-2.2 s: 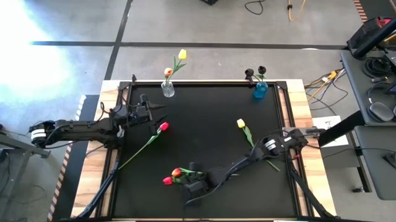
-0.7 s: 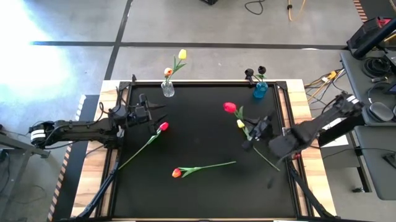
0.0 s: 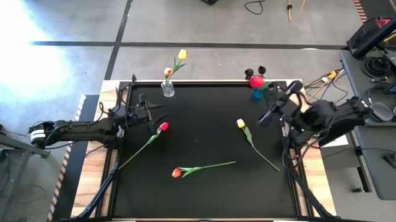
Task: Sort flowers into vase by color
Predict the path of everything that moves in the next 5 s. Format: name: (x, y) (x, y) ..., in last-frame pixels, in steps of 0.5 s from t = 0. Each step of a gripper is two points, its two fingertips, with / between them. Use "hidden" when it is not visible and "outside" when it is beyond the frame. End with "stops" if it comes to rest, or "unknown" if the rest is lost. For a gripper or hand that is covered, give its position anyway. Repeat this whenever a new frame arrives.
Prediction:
red tulip: (265, 96) (281, 88) (279, 82) (278, 77) (276, 72) (272, 64) (273, 64) (273, 67) (269, 71) (263, 75) (262, 76)
right gripper: (267, 91)/(265, 93) (282, 80)/(280, 81) (279, 75)/(277, 76) (277, 71)/(275, 72) (275, 66)/(273, 67) (271, 59)/(269, 60) (272, 60)/(270, 61) (272, 64)/(270, 64) (270, 67)/(268, 68) (265, 73)/(264, 73) (264, 73)/(262, 74)

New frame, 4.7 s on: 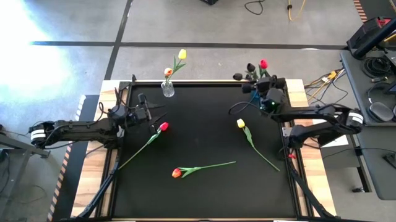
yellow tulip: (254, 144) (254, 144) (254, 144) (254, 144) (254, 144) (254, 144) (254, 144) (247, 140) (237, 134) (223, 128) (204, 124)
black tulip: (247, 83) (251, 80) (254, 78) stops
right gripper: (263, 75)/(261, 76) (266, 74)/(264, 75) (270, 76)/(266, 77) (271, 79)/(264, 81) (272, 83)/(263, 86) (267, 94)/(260, 100) (252, 122)/(247, 128) (243, 130)/(238, 134) (232, 127)/(229, 130) (218, 125)/(217, 127) (201, 121)/(200, 124)

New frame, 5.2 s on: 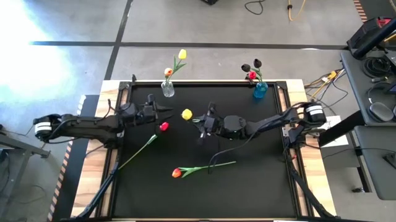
yellow tulip: (197, 123) (188, 123) (187, 124) (181, 118) (175, 113) (167, 99) (156, 72) (145, 46) (155, 52) (155, 55) (157, 58)
left gripper: (174, 109)/(174, 115) (181, 115)/(180, 125) (185, 118)/(184, 126) (180, 115)/(180, 121) (176, 112)/(176, 115) (170, 101)/(170, 102) (161, 78)/(161, 80) (152, 55)/(152, 57) (160, 60)/(160, 62) (159, 64)/(160, 66) (161, 66)/(161, 68)
right gripper: (194, 120)/(193, 123) (186, 121)/(186, 123) (186, 121)/(185, 124) (188, 116)/(186, 121) (191, 111)/(188, 119) (193, 108)/(189, 117) (194, 110)/(190, 118) stops

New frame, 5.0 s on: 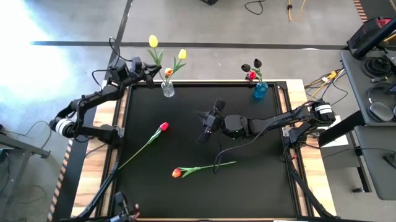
yellow tulip: (157, 58) (161, 66) (162, 69) (162, 70) (162, 70) (165, 69) (168, 69) (171, 68) stops
red tulip: (147, 143) (147, 143) (147, 143) (147, 143) (147, 143) (147, 143) (147, 143) (147, 143) (150, 141) (155, 136) (170, 119)
left gripper: (161, 66)/(161, 68) (160, 68)/(164, 73) (156, 78)/(160, 83) (155, 94)/(157, 101) (160, 115)/(159, 122) (160, 127)/(159, 132) (156, 131)/(158, 135) (152, 135)/(156, 138) (155, 135)/(157, 138) (160, 132)/(161, 134) (173, 119)/(173, 121)
right gripper: (195, 111)/(191, 119) (195, 111)/(191, 119) (196, 119)/(195, 126) (198, 128)/(198, 134) (200, 131)/(200, 138) (201, 133)/(201, 140) (201, 136)/(201, 143) (202, 138)/(202, 146) (201, 138)/(201, 146) (199, 138)/(199, 146) (191, 133)/(192, 142)

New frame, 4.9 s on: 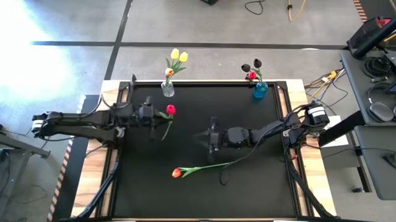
red tulip: (168, 118) (175, 120) (180, 121) (185, 118) (219, 105) (271, 88) (276, 73) (273, 69) (272, 70) (270, 77) hidden
left gripper: (171, 119)/(171, 121) (179, 121)/(179, 123) (184, 122)/(184, 124) (187, 120)/(187, 125) stops
right gripper: (192, 135)/(193, 143) (188, 126)/(188, 136) (186, 122)/(185, 130) (189, 118)/(188, 121) (221, 104)/(220, 105) (272, 84)/(270, 86) (277, 71)/(275, 72) (273, 67)/(272, 68) (272, 67)/(270, 68) (270, 72)/(268, 72) (270, 75)/(268, 76)

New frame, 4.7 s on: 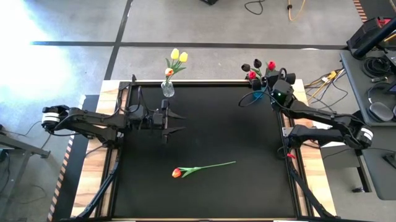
orange tulip: (198, 169) (198, 169) (198, 169) (198, 169) (198, 169) (198, 169) (198, 169) (198, 169) (198, 169) (197, 167) (194, 161)
left gripper: (187, 118)/(187, 127) (187, 119)/(187, 127) (187, 119)/(187, 128) (187, 119)/(187, 128) (187, 119)/(187, 128) (187, 119)/(187, 128) (181, 120)/(181, 128) (173, 116)/(174, 124) stops
right gripper: (269, 74)/(267, 75) (271, 76)/(268, 77) (272, 78)/(270, 80) (275, 79)/(272, 82) (279, 79)/(275, 84) (271, 84)/(266, 91) (243, 107)/(239, 114) (213, 138)/(212, 145) (196, 158)/(197, 166) (188, 165)/(189, 170) (185, 160)/(186, 163)

